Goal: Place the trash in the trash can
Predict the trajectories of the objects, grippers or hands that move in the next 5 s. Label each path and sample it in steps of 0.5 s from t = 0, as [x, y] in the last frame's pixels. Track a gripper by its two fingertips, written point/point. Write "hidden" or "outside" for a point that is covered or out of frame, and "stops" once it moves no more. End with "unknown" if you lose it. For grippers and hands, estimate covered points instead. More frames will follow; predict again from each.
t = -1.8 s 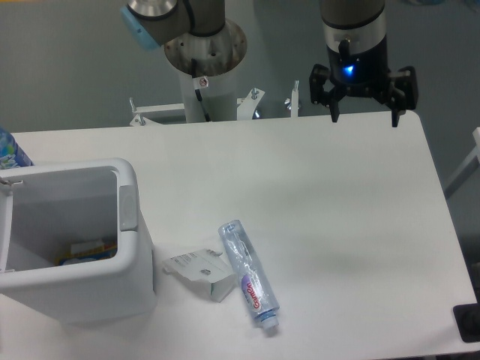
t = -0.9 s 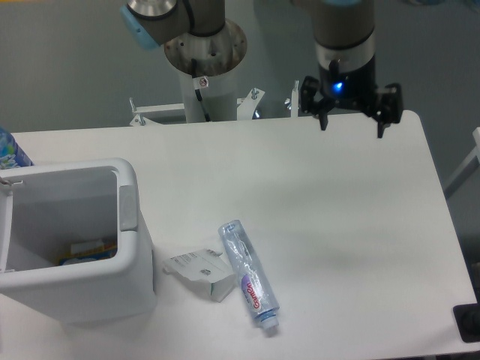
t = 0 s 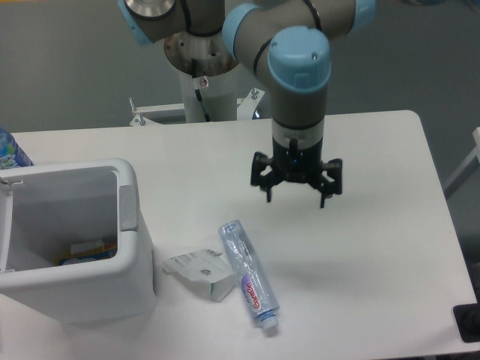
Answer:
white paper wrapper: [201, 273] [201, 273] [201, 273] [201, 273] [201, 273] [201, 273] [196, 276] [192, 283] [227, 308] [261, 319] [276, 300]
gripper: [319, 205]/[271, 200] [296, 236]/[249, 232] [271, 264]/[230, 245] [235, 270]/[206, 240] [229, 283]/[202, 252] [228, 292]/[201, 261] [211, 283]/[203, 275] [207, 280]/[207, 280] [229, 288]/[229, 288] [264, 306]/[264, 306] [287, 286]/[287, 286]

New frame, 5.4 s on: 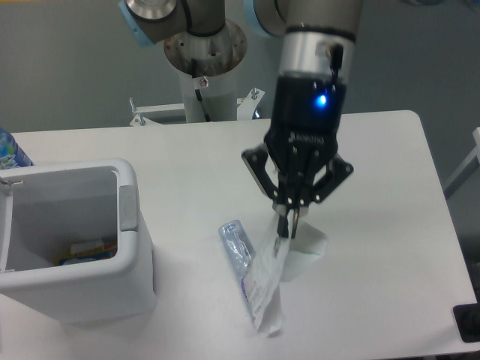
white paper wrapper: [281, 267] [205, 248] [108, 227] [62, 220] [69, 240] [80, 252] stops
gripper: [286, 231]/[286, 231] [215, 216]/[215, 216] [103, 192]/[103, 192] [50, 200]/[50, 200] [78, 204]/[19, 182] [142, 206]/[75, 194] [250, 236]/[190, 248] [293, 281]/[243, 298] [292, 318]/[248, 334] [294, 335]/[253, 351] [297, 328]/[257, 345]

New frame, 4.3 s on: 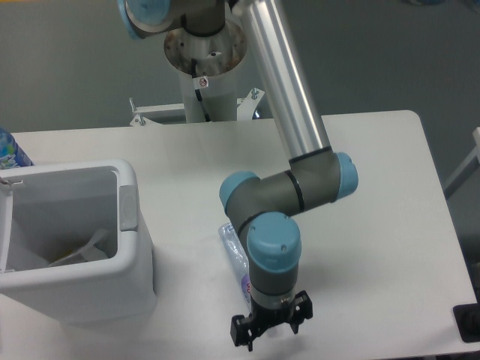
gripper: [292, 330]/[251, 346] [295, 332]/[255, 348] [294, 326]/[255, 341] [291, 327]/[259, 339] [286, 326]/[260, 336] [285, 326]/[260, 334] [283, 324]/[261, 331] [283, 325]/[261, 331] [283, 326]/[263, 332] [282, 326]/[263, 331] [283, 326]/[266, 330]

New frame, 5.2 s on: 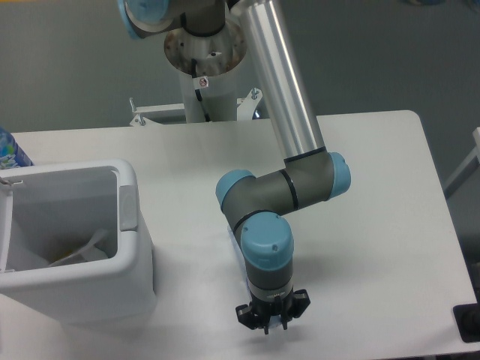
clear plastic bottle: [254, 272] [259, 270] [270, 269] [285, 273] [296, 261] [290, 232] [211, 218] [113, 208] [61, 212] [54, 216] [94, 224]
gripper: [284, 325]/[267, 330] [288, 323]/[271, 328] [306, 321]/[288, 327] [338, 329]/[318, 337] [356, 308]/[333, 318] [358, 264]/[332, 276] [280, 233]/[248, 242] [129, 244]/[94, 248] [59, 257]/[25, 258] [61, 260]/[26, 261] [62, 260]/[21, 261]

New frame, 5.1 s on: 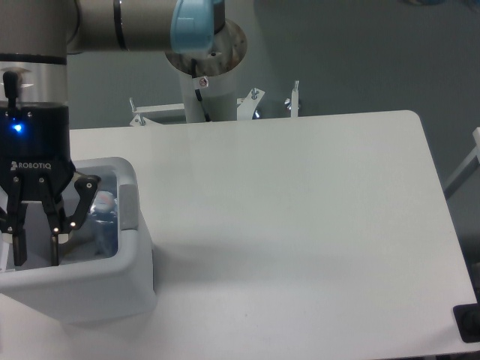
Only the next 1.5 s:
gripper: [59, 261]/[19, 261] [59, 257]/[16, 257] [228, 237]/[157, 256] [350, 184]/[287, 207]

